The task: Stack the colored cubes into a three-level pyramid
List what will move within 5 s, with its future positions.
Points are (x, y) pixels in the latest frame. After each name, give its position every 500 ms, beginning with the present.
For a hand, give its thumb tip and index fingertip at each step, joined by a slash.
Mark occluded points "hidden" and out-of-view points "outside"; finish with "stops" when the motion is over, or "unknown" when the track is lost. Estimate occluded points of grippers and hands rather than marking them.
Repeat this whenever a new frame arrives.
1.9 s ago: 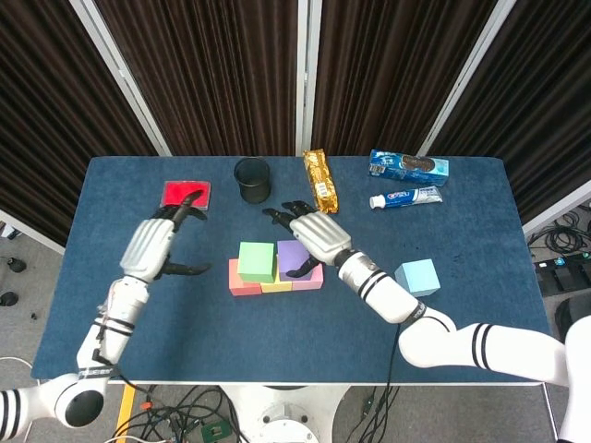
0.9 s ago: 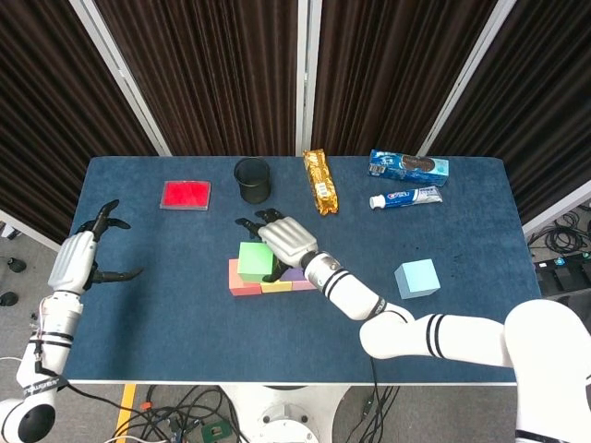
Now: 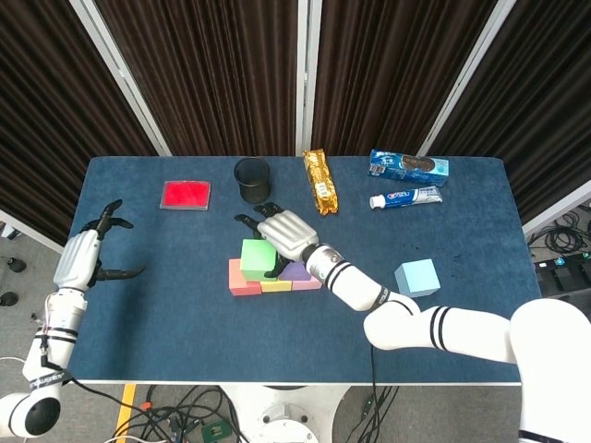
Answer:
left robot hand: (145, 268)/(133, 226) (145, 268)/(132, 227) (145, 267)/(132, 226) (147, 265)/(134, 222) (150, 266)/(137, 225) (152, 268)/(141, 229) (156, 267)/(145, 228) stops
right robot hand: (264, 275)/(235, 218) (263, 278)/(234, 221) (265, 278)/(235, 222) (272, 277)/(239, 219) (288, 276)/(258, 218) (296, 274)/(268, 217) (297, 274)/(268, 217) (297, 274)/(267, 217) (295, 275)/(265, 219) (295, 275)/(266, 220) (306, 276)/(274, 219)

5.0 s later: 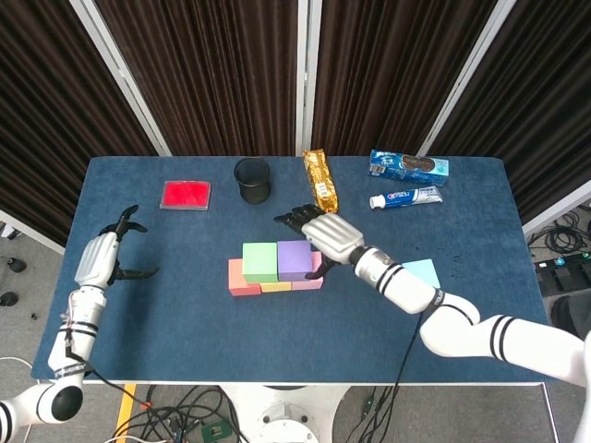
light blue cube: (417, 279) (417, 279) (417, 279) (417, 279) (414, 265) (353, 243) (304, 232) (281, 239) (287, 242) (276, 246) (272, 250)
left robot hand: (158, 269)/(147, 231) (170, 271)/(158, 234) (178, 271)/(168, 234) (179, 269)/(169, 233) (162, 268)/(148, 230) (140, 268)/(122, 230) (125, 268)/(105, 230) (120, 268)/(101, 231) (115, 267)/(95, 230) (113, 269)/(94, 231) (111, 270)/(91, 233)
right robot hand: (306, 276)/(274, 219) (385, 290)/(360, 234) (411, 296)/(390, 241) (420, 299)/(396, 245) (413, 281)/(398, 223) (357, 261)/(353, 212) (313, 250)/(316, 207) (292, 257)/(295, 214) (298, 258)/(304, 218) (287, 262)/(293, 222) (283, 267)/(285, 224)

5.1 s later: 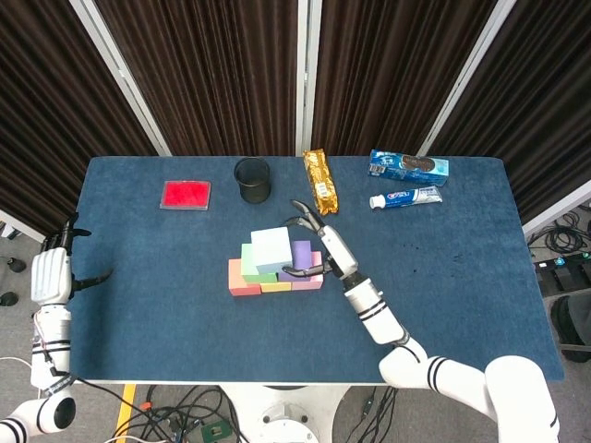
right robot hand: (283, 269)/(284, 224) (284, 262)/(285, 192) (285, 258)/(272, 189) (278, 262)/(249, 197) (277, 265)/(242, 202) (273, 263)/(240, 199) (271, 261)/(238, 195) (271, 260)/(240, 196) stops

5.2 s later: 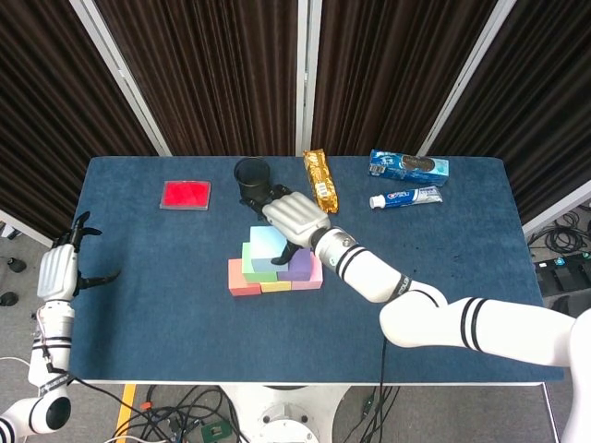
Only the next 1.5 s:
left robot hand: (120, 270)/(102, 233) (120, 272)/(101, 232) (110, 291)/(95, 241) (97, 315)/(87, 256)
right robot hand: (272, 261)/(239, 201) (295, 258)/(268, 192) (375, 269)/(374, 199) (446, 295)/(471, 233)

